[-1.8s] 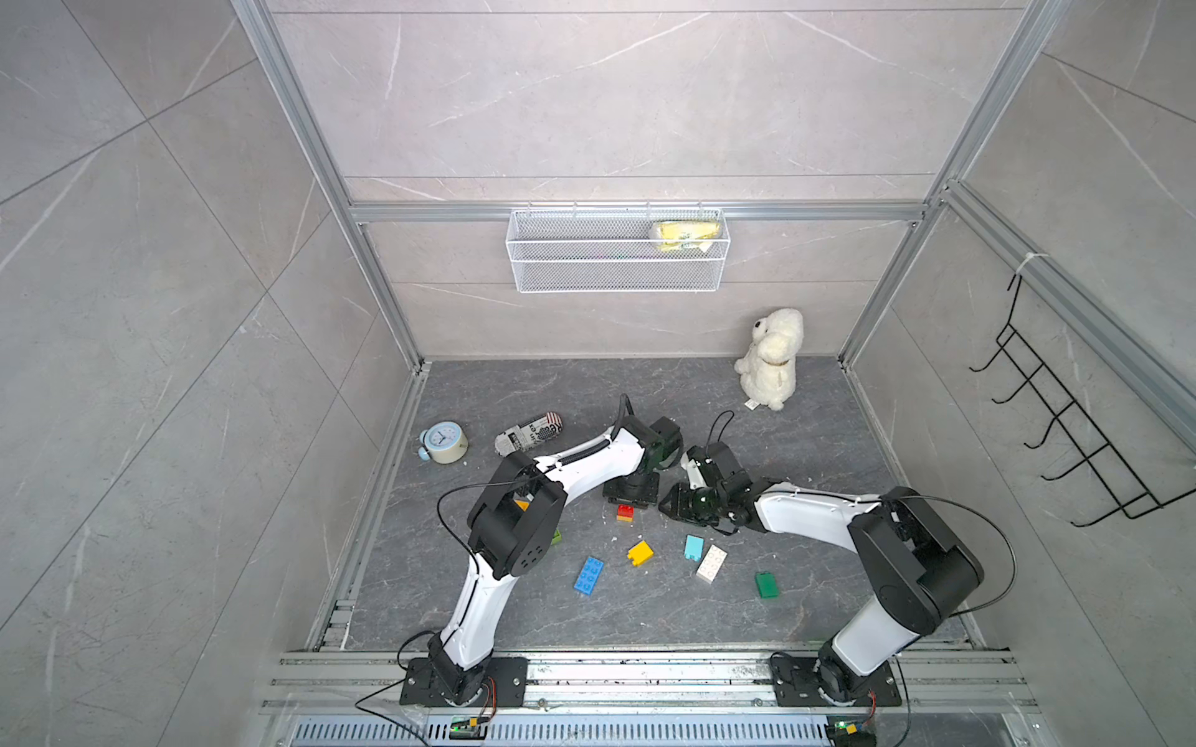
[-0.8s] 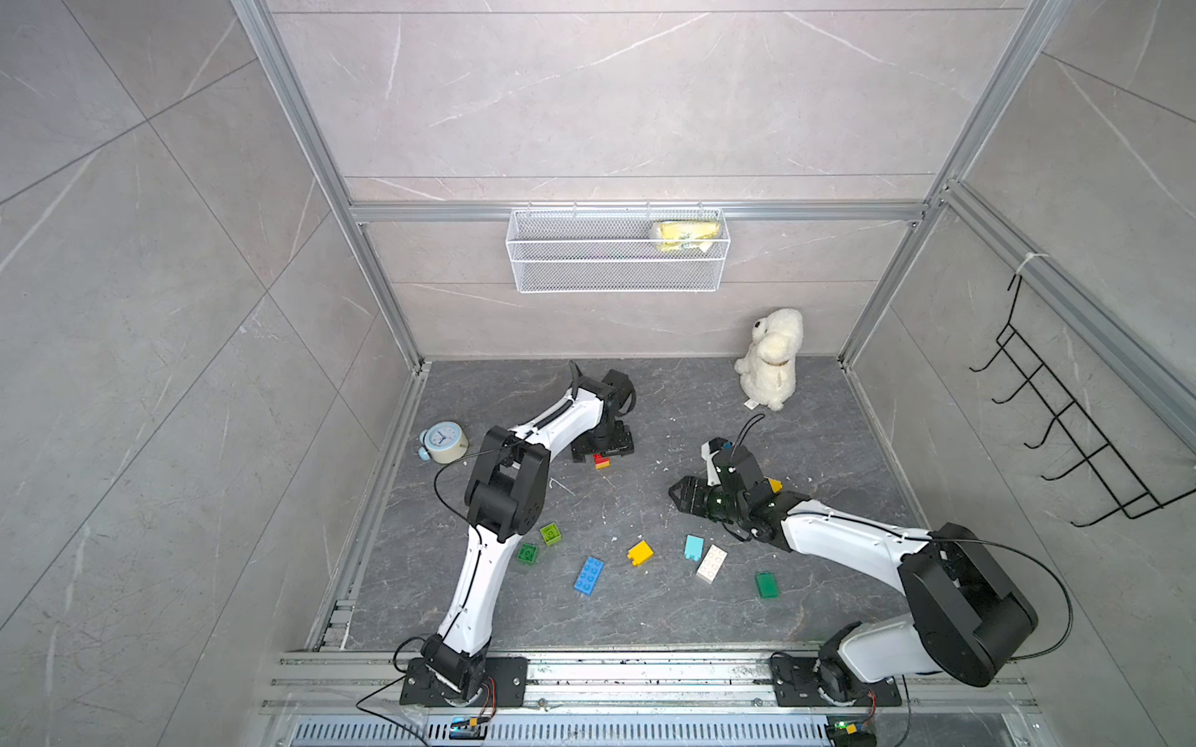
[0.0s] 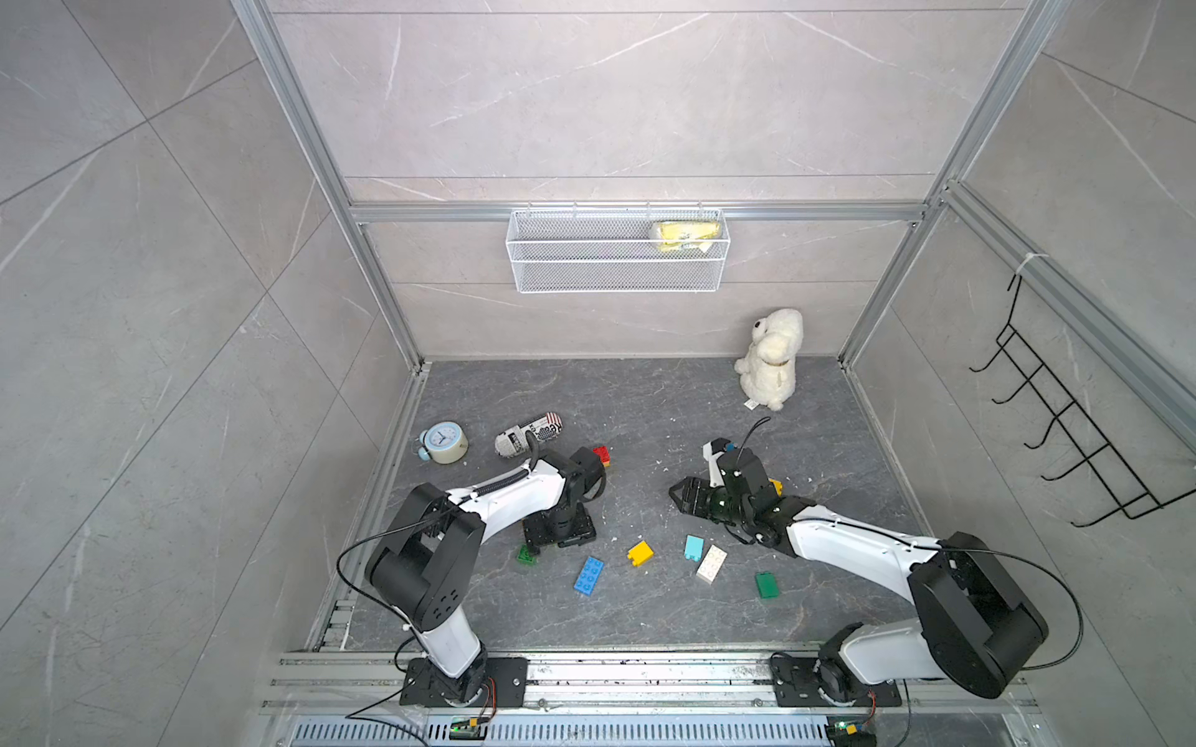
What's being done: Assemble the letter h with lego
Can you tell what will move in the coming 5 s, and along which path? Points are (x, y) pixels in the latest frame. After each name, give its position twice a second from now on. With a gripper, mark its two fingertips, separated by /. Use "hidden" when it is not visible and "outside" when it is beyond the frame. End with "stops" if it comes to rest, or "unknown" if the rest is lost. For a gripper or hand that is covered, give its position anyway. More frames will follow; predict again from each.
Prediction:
lime green lego brick: hidden (551, 534) hidden hidden (619, 508) (633, 503) (652, 496) hidden hidden hidden hidden
robot's left gripper: (540, 553)/(578, 542) (544, 542)/(576, 529) (541, 539)/(564, 529) (560, 536)/(574, 529) (610, 506)/(621, 500) (641, 504)/(652, 496) (653, 497)/(662, 487) (663, 501)/(671, 491) (667, 498)/(675, 488) (678, 503)/(687, 492) (687, 496)/(695, 486)
robot's right gripper: (670, 491)/(692, 496) (669, 492)/(690, 496) (669, 492)/(690, 497) (664, 492)/(683, 496) (644, 503)/(658, 506) (665, 495)/(683, 498) (662, 498)/(675, 502) (662, 496)/(674, 499) (664, 496)/(674, 499) (674, 498)/(683, 500) (676, 491)/(690, 493)

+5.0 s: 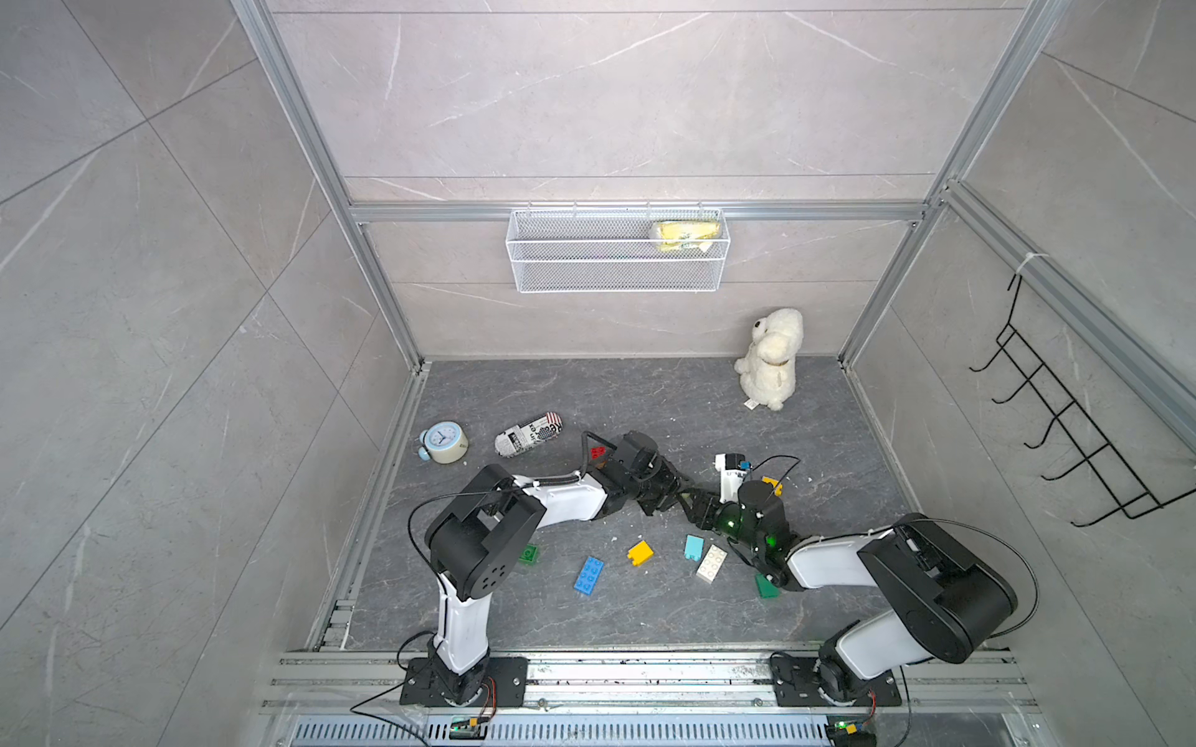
robot's left gripper: (687, 496)/(695, 486) (692, 499)/(703, 486) (638, 503)/(661, 476) (557, 496)/(585, 472) (544, 510)/(575, 488) (545, 511)/(578, 487) (579, 503)/(618, 492) (629, 503)/(664, 489) (633, 504)/(656, 489) (637, 497)/(650, 492) (613, 490)/(641, 487)
robot's right gripper: (677, 491)/(691, 493) (685, 490)/(693, 491) (670, 479)/(681, 478) (651, 495)/(660, 490) (643, 501)/(657, 488) (624, 521)/(648, 503) (673, 503)/(699, 504) (696, 494)/(722, 499) stops

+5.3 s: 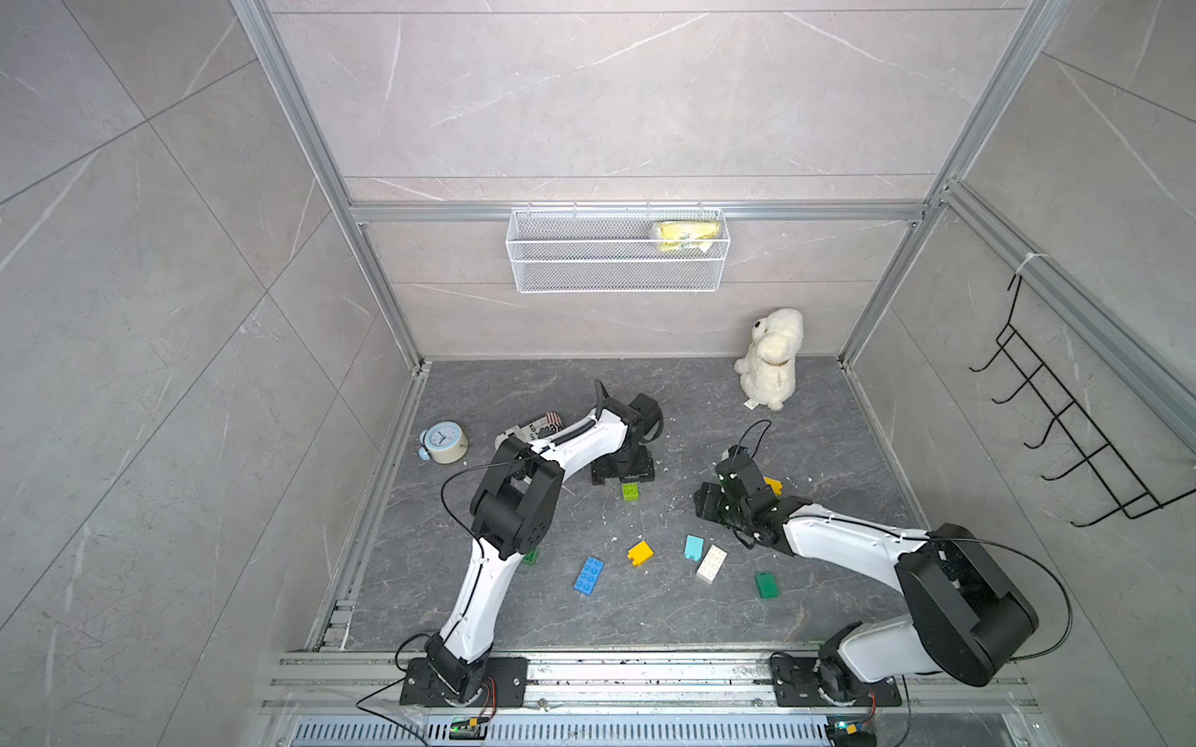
red and yellow lego stack: hidden (600, 458) (597, 462) (591, 471) hidden hidden (600, 486) stops
robot's left gripper: (605, 483)/(642, 481) (576, 455)/(610, 449) (583, 458)/(609, 455) (586, 480)/(602, 478) (592, 502)/(612, 500) (573, 501)/(611, 496) (573, 564)/(618, 557) (571, 572)/(614, 576) (578, 570)/(611, 578) (573, 563)/(617, 569) (576, 551)/(626, 553)
robot's right gripper: (695, 496)/(718, 502) (695, 498)/(718, 504) (695, 498)/(717, 504) (695, 499)/(717, 504) (694, 499)/(716, 505) (693, 499)/(716, 505) (689, 501)/(713, 507) (688, 502)/(713, 507) (687, 502)/(712, 507) (660, 508)/(683, 504) (676, 532)/(702, 525)

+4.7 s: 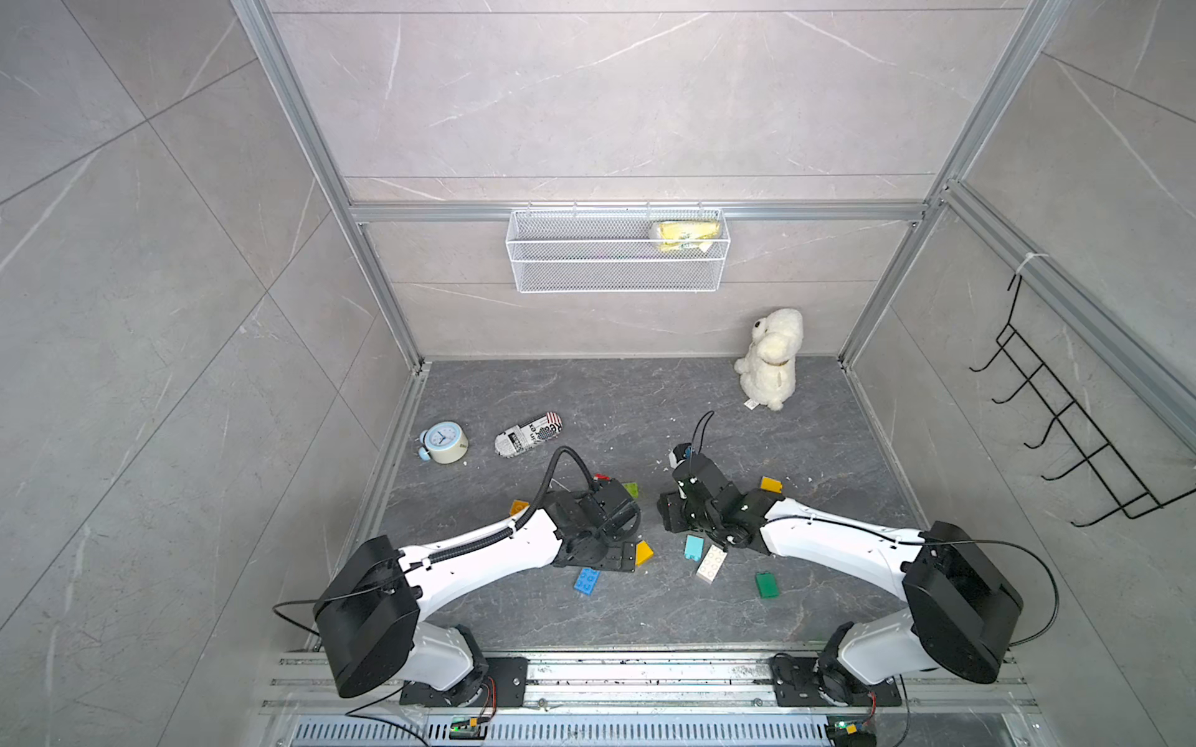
light blue lego brick: (693, 547) hidden hidden hidden hidden hidden hidden hidden (656, 515) (656, 515) hidden
robot's left gripper: (577, 554)/(626, 556) (568, 553)/(617, 557) (565, 541)/(611, 548) (568, 539)/(614, 546) (570, 538)/(616, 545) (570, 539)/(616, 545) (561, 536)/(607, 539) (556, 537)/(601, 537) (551, 538)/(597, 536) stops
robot's right gripper: (658, 506)/(683, 501) (684, 553)/(712, 542) (682, 557)/(709, 537) (678, 557)/(700, 537) (679, 569)/(699, 551) (680, 572)/(696, 559) (659, 530)/(679, 527) (638, 519)/(671, 519) (677, 490)/(688, 489) (672, 514)/(674, 514) (650, 530)/(663, 527)

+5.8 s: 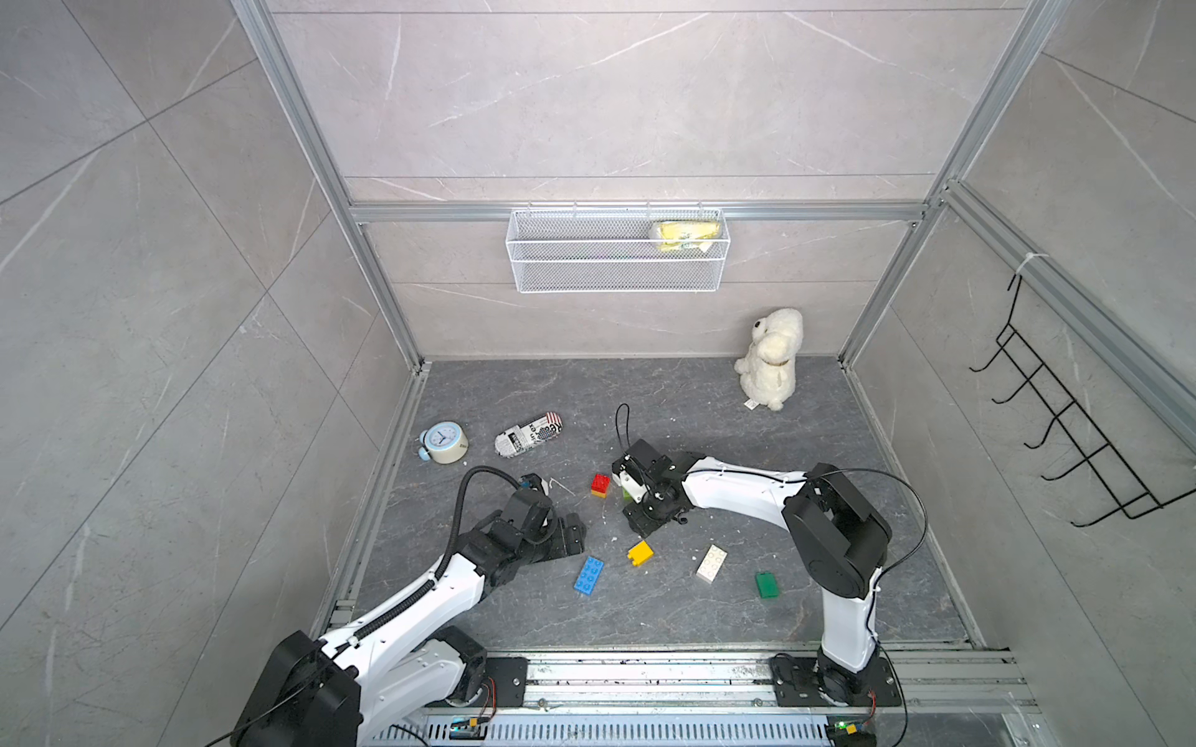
robot's left gripper: (542, 539)/(584, 530) (557, 543)/(594, 534) (612, 515)/(636, 505) (625, 517)/(631, 514) (598, 495)/(605, 494) (559, 491)/(566, 490) (630, 473)/(637, 475) (618, 476)/(625, 476) (616, 483)/(623, 483) (611, 485)/(618, 485) (607, 489)/(614, 489)
robot's right gripper: (633, 528)/(651, 514) (635, 535)/(646, 526) (624, 528)/(632, 517) (623, 529)/(631, 518) (636, 506)/(667, 485) (660, 493)/(693, 488) stops

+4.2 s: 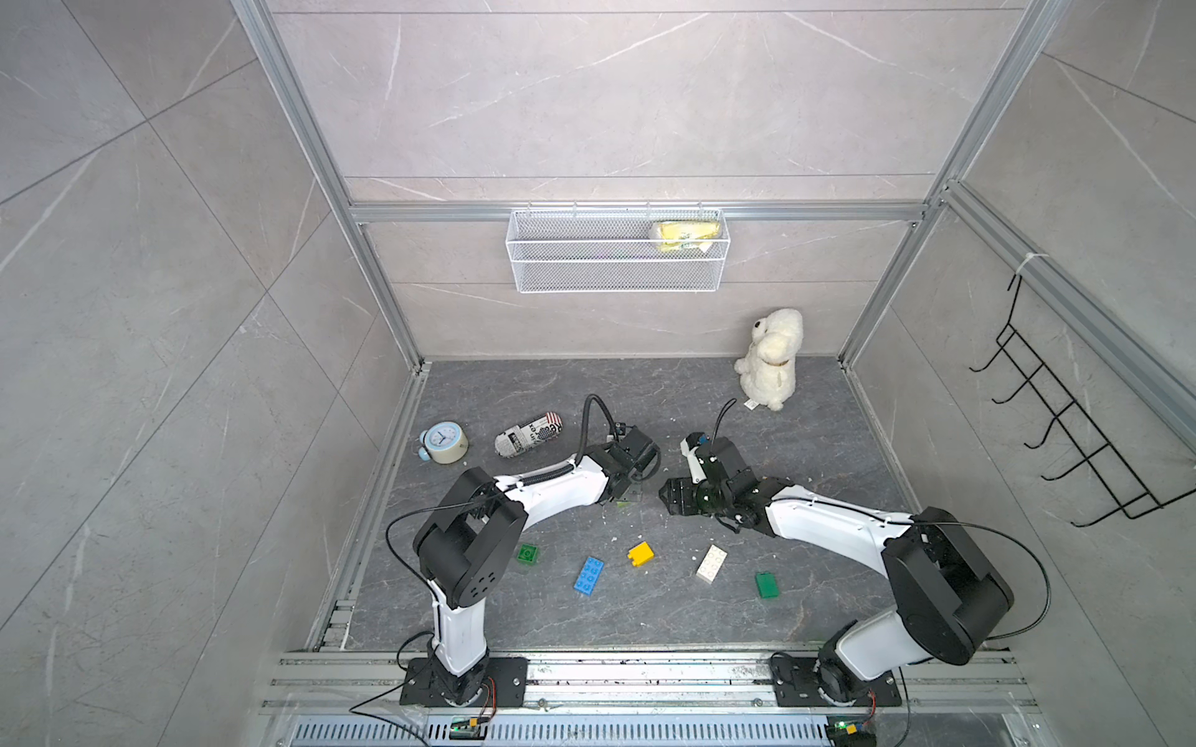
lime green lego brick: (624, 493) hidden hidden hidden hidden hidden (650, 482) stops
robot's left gripper: (613, 484)/(620, 484) (611, 486)/(618, 487) (603, 497)/(610, 496) (616, 492)/(623, 491) (637, 481)/(644, 481) (625, 488)/(635, 489) (613, 493)/(641, 494) (576, 546)/(620, 522) (576, 598)/(609, 557) (576, 602)/(602, 558) (570, 591)/(594, 563)

